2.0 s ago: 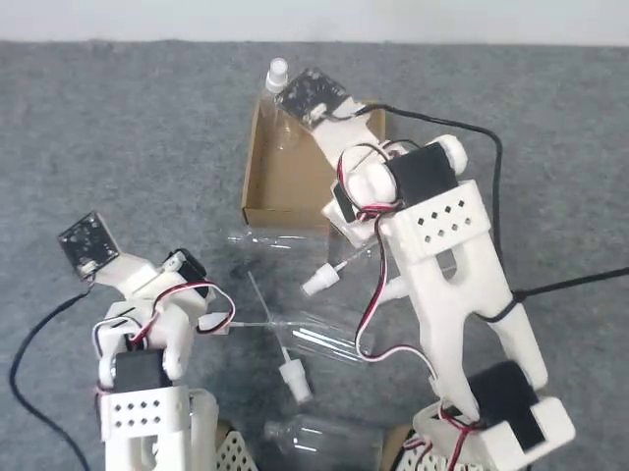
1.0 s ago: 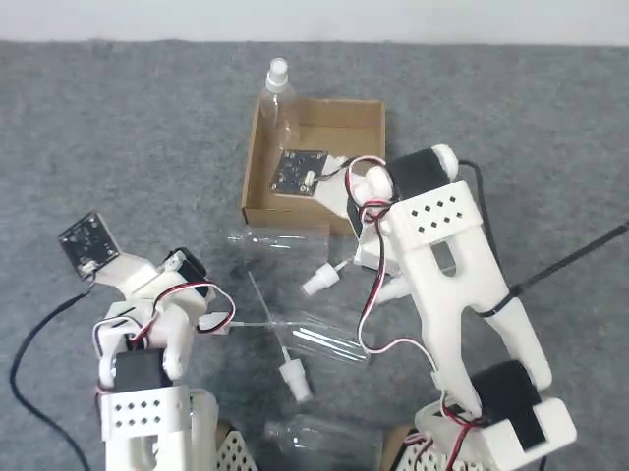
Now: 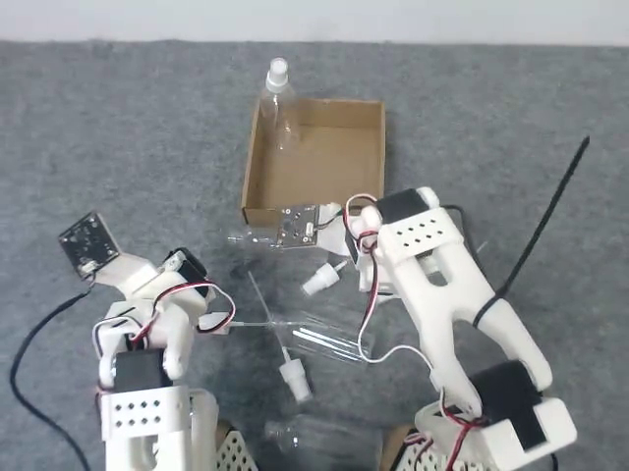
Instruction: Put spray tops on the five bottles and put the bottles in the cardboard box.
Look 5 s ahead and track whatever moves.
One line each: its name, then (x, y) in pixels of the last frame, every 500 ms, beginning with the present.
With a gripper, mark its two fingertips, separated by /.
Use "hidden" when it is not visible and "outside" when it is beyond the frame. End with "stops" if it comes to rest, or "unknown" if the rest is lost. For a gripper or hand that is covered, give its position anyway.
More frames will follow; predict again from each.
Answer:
clear plastic bottle: (409, 255) hidden hidden hidden hidden hidden hidden hidden hidden hidden (425, 241)
white spray top with tube: (347, 262) (353, 276) (353, 277) (349, 274) (348, 270) (349, 270) (351, 270) (351, 270) (351, 271) (351, 274) (345, 263)
white spray top with tube: (429, 275) (430, 280) hidden (447, 315) stops
right gripper: (395, 285)/(403, 230) (398, 289)/(405, 236) (401, 290)/(405, 239) (403, 286)/(408, 238) (409, 283)/(418, 236) (411, 283)/(420, 236) (411, 283)/(419, 238) (413, 285)/(419, 240) (414, 286)/(420, 241) (417, 283)/(426, 237) (409, 270)/(421, 223)

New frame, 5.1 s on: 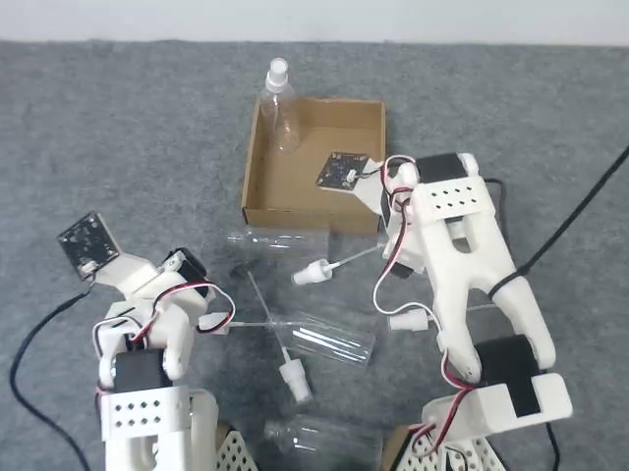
clear plastic bottle: (425, 241) (430, 234) (413, 253) (413, 256) (422, 262) (436, 266) stops
white spray top with tube: (344, 261) (344, 251) (351, 291) stops
left gripper: (187, 253)/(181, 257) (187, 253)/(181, 257) (187, 253)/(181, 257) (187, 253)/(181, 257) (197, 253)/(190, 258) (196, 266)/(183, 273) (202, 271)/(180, 285) (211, 274)/(178, 296) (219, 280)/(179, 308) (223, 294)/(188, 326) (219, 300)/(193, 325)
right gripper: (407, 267)/(421, 220) (407, 261)/(427, 214) (385, 269)/(413, 228) (380, 267)/(414, 231) (389, 268)/(430, 239) (401, 257)/(447, 238) stops

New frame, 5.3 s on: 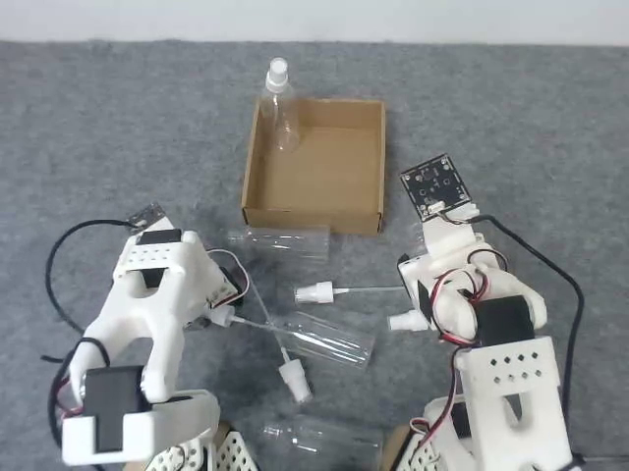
clear plastic bottle: (436, 269) (436, 269) (436, 269) (433, 269) (413, 273) (401, 275) (401, 275) (397, 269) (392, 263) (378, 267) (359, 277)
clear plastic bottle: (324, 338) (307, 373) (308, 373) (315, 359) stops
white spray top with tube: (250, 323) (238, 341) (234, 325) (220, 290) (209, 274) (199, 244) (199, 229) (196, 215) (188, 201) (194, 200) (207, 210)
white spray top with tube: (282, 346) (255, 370) (248, 379) stops
left gripper: (216, 304)/(197, 325) (215, 308)/(199, 323) (213, 288)/(199, 300) (197, 257)/(184, 268) (185, 240)/(172, 252) (165, 204)/(155, 220) (149, 184)/(143, 204) (141, 171)/(135, 192) (129, 158)/(125, 181) (140, 159)/(136, 181) (159, 170)/(154, 190)
right gripper: (403, 256)/(448, 239) (403, 256)/(448, 239) (403, 256)/(448, 239) (399, 257)/(445, 240) (378, 267)/(423, 245) (365, 271)/(410, 247) (365, 271)/(410, 247) (362, 264)/(406, 242) (359, 257)/(402, 236) (346, 262)/(387, 240) (327, 275)/(364, 248)

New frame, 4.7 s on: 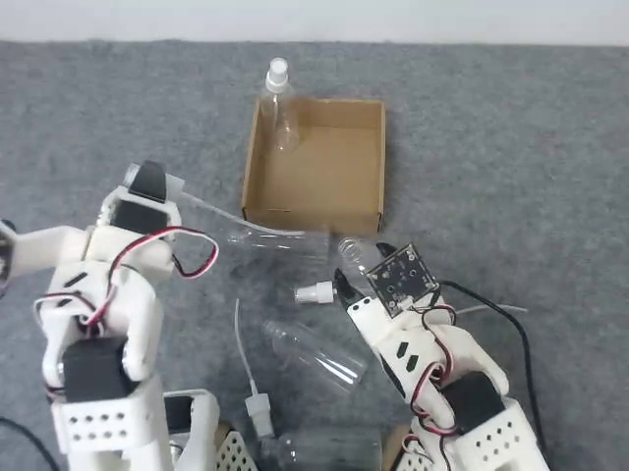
clear plastic bottle: (369, 272) (352, 280) (346, 282) (341, 285) stops
white spray top with tube: (204, 203) (209, 214) (216, 222) (225, 227) (219, 227) (213, 229) (215, 236) (232, 244) (239, 244) (255, 243) (278, 254)
left gripper: (153, 163)/(148, 184) (163, 175)/(157, 194) (171, 182)/(164, 201) (181, 184)/(172, 203) (172, 184)/(164, 204) (163, 186)/(154, 207) (168, 193)/(158, 213) (188, 198)/(176, 217) (196, 198)/(184, 216) (215, 196)/(202, 213) (246, 203)/(230, 218)
right gripper: (337, 268)/(377, 244) (320, 280)/(355, 250) (316, 282)/(349, 251) (311, 287)/(343, 254) stops

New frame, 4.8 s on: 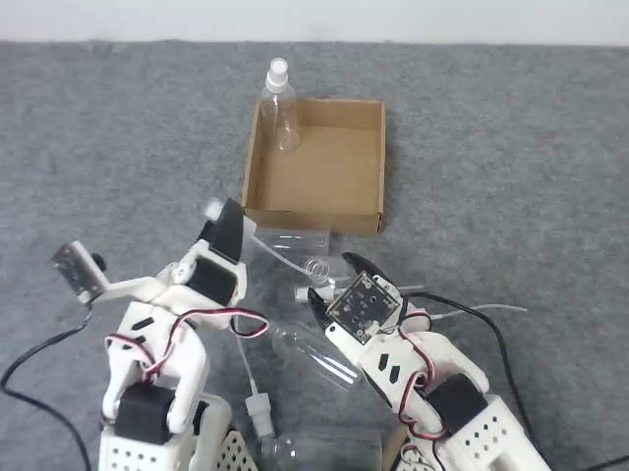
white spray top with tube: (269, 249) (292, 261) (311, 268) (323, 273) (325, 273) (326, 273) (327, 273) (331, 272) (335, 271) stops
left gripper: (233, 199)/(218, 215) (266, 209)/(248, 222) (294, 226)/(272, 236) (312, 236)/(287, 245) (315, 237)/(289, 246) (316, 238)/(290, 246) (317, 238)/(290, 246) (327, 244)/(294, 249) (340, 252)/(299, 252) (343, 254)/(295, 251) (306, 232)/(258, 238)

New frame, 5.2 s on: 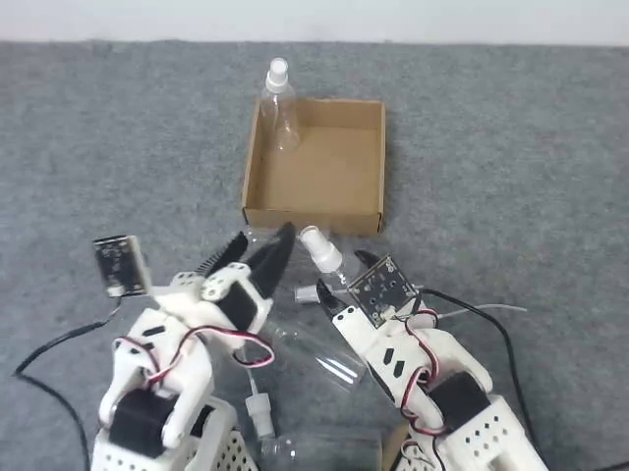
clear plastic bottle: (349, 280) (349, 280) (342, 283) (336, 288) (331, 293) (328, 295) (327, 295) (329, 293) (334, 289) (339, 281) (345, 263)
white spray top with tube: (339, 270) (339, 270) (331, 273) (328, 280) (324, 288) (320, 291) (318, 291) (321, 289) (326, 283) (332, 275) (339, 259)
left gripper: (291, 223)/(243, 233) (248, 199)/(203, 220) (229, 203)/(188, 228) (262, 226)/(219, 242) (295, 250)/(250, 257) (293, 248)/(248, 257) (256, 229)/(211, 246) (230, 230)/(193, 247) (216, 241)/(195, 250) (204, 248)/(198, 252) (204, 239)/(198, 244)
right gripper: (320, 280)/(355, 251) (320, 280)/(355, 251) (313, 286)/(348, 255) (306, 292)/(340, 260) (299, 299)/(332, 265) (295, 301)/(327, 267) (295, 300)/(326, 267) (297, 298)/(329, 265) (304, 292)/(336, 261) (309, 284)/(343, 254) (310, 266)/(350, 235)

